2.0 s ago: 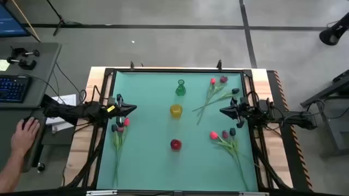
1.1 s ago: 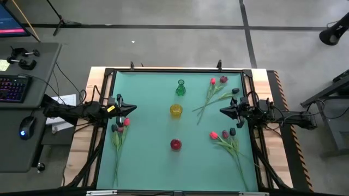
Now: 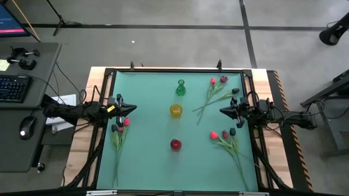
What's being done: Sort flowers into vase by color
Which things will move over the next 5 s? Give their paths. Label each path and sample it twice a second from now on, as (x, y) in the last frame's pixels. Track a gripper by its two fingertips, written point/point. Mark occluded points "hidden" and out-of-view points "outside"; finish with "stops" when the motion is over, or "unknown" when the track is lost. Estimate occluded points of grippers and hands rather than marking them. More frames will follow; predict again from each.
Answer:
black tulip: (221, 99) (221, 99) (221, 99) (221, 99) (221, 99) (221, 99) (221, 99) (219, 87) (212, 73) (187, 54) (182, 57)
robot's right gripper: (220, 110)/(220, 110) (220, 110)/(220, 110) (220, 110)/(220, 110) (232, 82)/(232, 82) (220, 93)/(226, 95) (221, 95)/(226, 101) (222, 96)/(226, 102) (225, 94)/(225, 95) (210, 62)/(210, 62) (182, 57)/(182, 57) (181, 59)/(181, 59)

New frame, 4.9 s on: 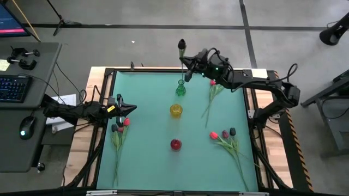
black tulip: (182, 56) (182, 63) (186, 70) (190, 72) stops
robot's right gripper: (181, 58)/(181, 58) (181, 62)/(181, 61) (181, 74)/(186, 67) (197, 92)/(202, 85) (221, 126)/(229, 121) (233, 140)/(244, 136) (232, 140)/(242, 138) (232, 138)/(238, 137) (236, 145)/(241, 144) (238, 149)/(243, 147) (233, 153)/(239, 151)

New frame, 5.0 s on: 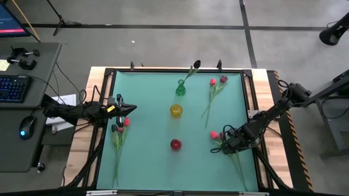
black tulip: (191, 72) (191, 72) (191, 72) (191, 72) (191, 72) (190, 72) (182, 69) (176, 69) (174, 72) stops
black tulip: (237, 148) (237, 148) (237, 146) (222, 123) (186, 84) (184, 67) (185, 65) (186, 64) (186, 64) (188, 67) (189, 77)
robot's right gripper: (233, 153)/(239, 151) (234, 150)/(240, 149) (238, 146)/(239, 146) (220, 118)/(220, 118) (185, 85)/(185, 85) (182, 67)/(182, 67) (185, 64)/(185, 64) (185, 64)/(185, 64) (185, 65)/(185, 65) (184, 68)/(188, 66) (188, 67)/(195, 62)

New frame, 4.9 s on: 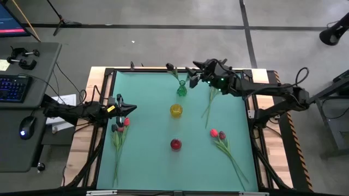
red tulip: (122, 141) (122, 141) (122, 141) (122, 141) (122, 141) (122, 141) (133, 139) (137, 139) stops
purple tulip: (118, 148) (118, 148) (118, 148) (118, 148) (118, 148) (118, 148) (128, 144) (133, 143) stops
robot's left gripper: (137, 107)/(137, 107) (136, 106)/(136, 106) (112, 84)/(112, 84) (140, 110)/(140, 110) (124, 148)/(124, 148) (116, 146)/(116, 146) (127, 143)/(127, 143) (127, 143)/(127, 143) (116, 149)/(118, 149) (116, 145)/(123, 145) (116, 145)/(123, 144)
robot's right gripper: (186, 68)/(193, 63) (199, 64)/(206, 59) (202, 67)/(208, 62) (202, 67)/(208, 62) (202, 70)/(209, 64) (203, 69)/(210, 64) (203, 69)/(210, 64) (203, 69)/(210, 64) (204, 71)/(211, 66) stops

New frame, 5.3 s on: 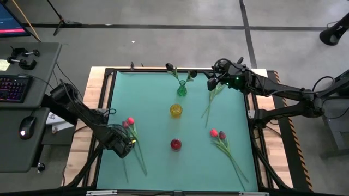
black tulip: (121, 147) (131, 143) (130, 113) (143, 84) (169, 70) (180, 65) (183, 65) (182, 69) (181, 73) stops
robot's left gripper: (116, 146)/(124, 146) (122, 144)/(122, 144) (131, 128)/(131, 128) (150, 79)/(150, 79) (176, 66)/(176, 66) (182, 66)/(182, 66) (184, 68)/(184, 68) (183, 68)/(185, 70) (180, 67)/(186, 72) (174, 63)/(181, 69) (159, 61)/(163, 69)
robot's right gripper: (205, 72)/(211, 68) (205, 73)/(211, 68) (205, 73)/(211, 68) (204, 61)/(209, 56) (204, 60)/(209, 56) (204, 60)/(210, 56) (204, 60)/(210, 56) (204, 60)/(210, 56) (204, 60)/(210, 56) (204, 60)/(210, 55) (211, 70)/(217, 68)

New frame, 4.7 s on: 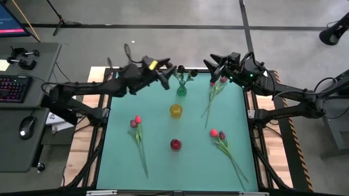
red tulip: (211, 97) (211, 97) (211, 97) (211, 97) (216, 90) (214, 74) (193, 97) (182, 115) (177, 119) (175, 121) (175, 127)
robot's left gripper: (170, 59)/(176, 66) (152, 60)/(156, 68) stops
robot's right gripper: (204, 60)/(210, 55) (217, 87)/(225, 86) (210, 94)/(217, 93) (206, 94)/(214, 94) (213, 88)/(214, 88) (214, 67)/(214, 67) (194, 95)/(194, 95) (182, 115)/(182, 115) (176, 119)/(176, 119) (174, 122)/(174, 122) (175, 126)/(173, 122)

